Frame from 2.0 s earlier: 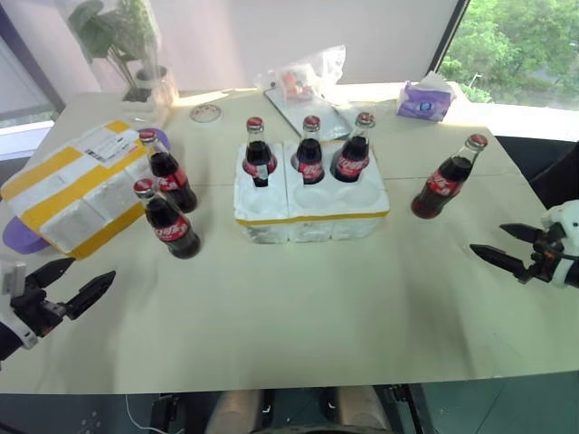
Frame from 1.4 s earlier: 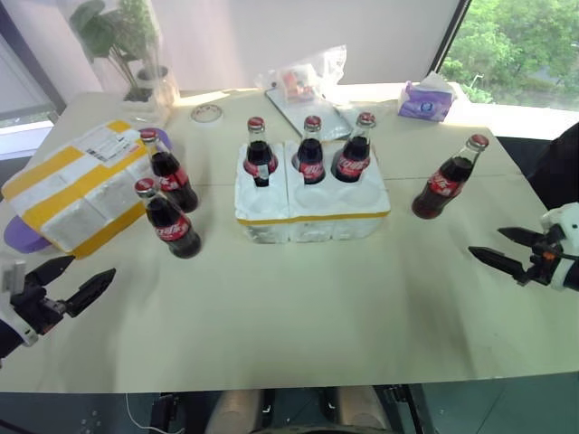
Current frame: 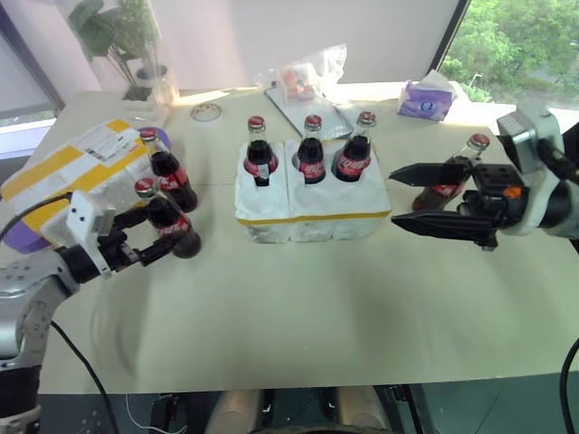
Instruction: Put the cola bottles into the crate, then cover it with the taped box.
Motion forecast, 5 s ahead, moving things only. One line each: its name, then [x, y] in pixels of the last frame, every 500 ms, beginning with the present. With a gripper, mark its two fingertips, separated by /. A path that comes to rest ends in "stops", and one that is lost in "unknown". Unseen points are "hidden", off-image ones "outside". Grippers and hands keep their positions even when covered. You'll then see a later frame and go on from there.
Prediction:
glass cola bottle: [169, 222] [168, 219] [216, 174] [292, 150] [316, 173] [316, 180] stops
glass cola bottle: [171, 174] [171, 174] [171, 174] [171, 174] [171, 174] [171, 174] [174, 171] [177, 168] [180, 165] [220, 135] [268, 109]
left gripper: [159, 207]/[186, 231] [162, 209]/[185, 228] [216, 166]/[235, 195] [293, 142]/[310, 167] [317, 141]/[331, 173] [198, 130]/[225, 158] [131, 160]/[173, 173] [151, 162]/[189, 171] [173, 161]/[204, 171] [222, 135]/[247, 146] [274, 114]/[296, 128]
right gripper: [388, 176]/[391, 219] [385, 175]/[383, 218] [382, 182]/[377, 224] [386, 188]/[376, 228] [390, 186]/[377, 225] [389, 184]/[376, 221] [382, 180]/[371, 218] [379, 176]/[369, 213] [380, 177]/[369, 214] [385, 182]/[372, 218] [393, 187]/[377, 219]

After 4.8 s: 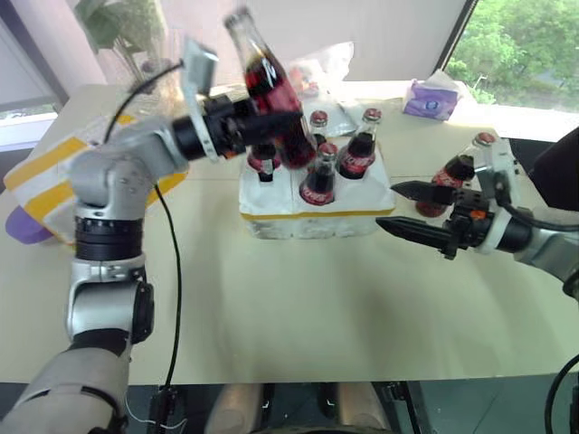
glass cola bottle: [274, 95] [259, 129] [258, 159] [264, 175] [263, 180] stops
glass cola bottle: [447, 179] [447, 179] [447, 179] [447, 179] [447, 179] [447, 179] [447, 179] [446, 146] [417, 130] [373, 160] [360, 175]
left gripper: [280, 101]/[303, 114] [264, 132]/[285, 149] [262, 158]/[280, 181] [267, 168]/[284, 196] [237, 147]/[254, 181] [231, 157]/[247, 196] [243, 173]/[258, 213] [245, 172]/[260, 214] [244, 171]/[259, 211] [240, 171]/[257, 210] [180, 163]/[210, 198]
right gripper: [390, 186]/[375, 220] [398, 187]/[379, 217] [402, 186]/[381, 214] [405, 183]/[382, 212] [456, 189]/[424, 202] [479, 186]/[443, 187] [459, 178]/[425, 182] [445, 144]/[418, 149] [413, 131]/[389, 142] [386, 158]/[361, 176] [388, 161]/[367, 190]

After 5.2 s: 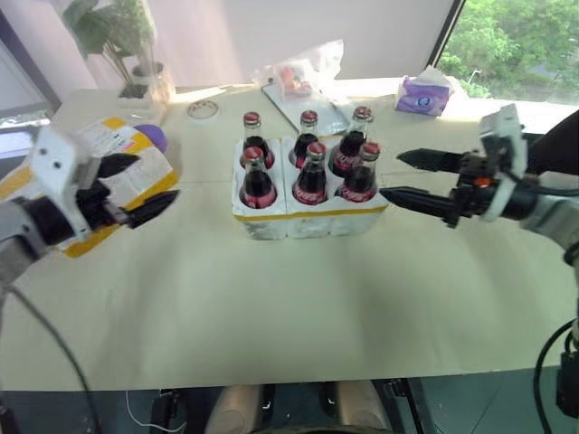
white foam box with yellow tape: [90, 185] [90, 185] [90, 183] [91, 176] [92, 158] [172, 32] [270, 20] [317, 82] [312, 80] [314, 90] [316, 134]
left gripper: [140, 157]/[179, 191] [20, 237]/[48, 252] [36, 223]/[55, 240] [45, 208]/[58, 224] [33, 177]/[50, 196] [100, 53]/[119, 78] [179, 14]/[195, 46] [208, 70]/[212, 105] [204, 62]/[203, 99] [204, 71]/[203, 109] [211, 104]/[213, 152]
right gripper: [396, 156]/[379, 190] [394, 152]/[384, 189] [394, 146]/[383, 187] [394, 148]/[383, 190] [405, 153]/[393, 193] [418, 156]/[402, 192] [426, 159]/[407, 193] [436, 159]/[415, 191] [439, 159]/[417, 191] [447, 156]/[424, 188] [449, 156]/[425, 187]

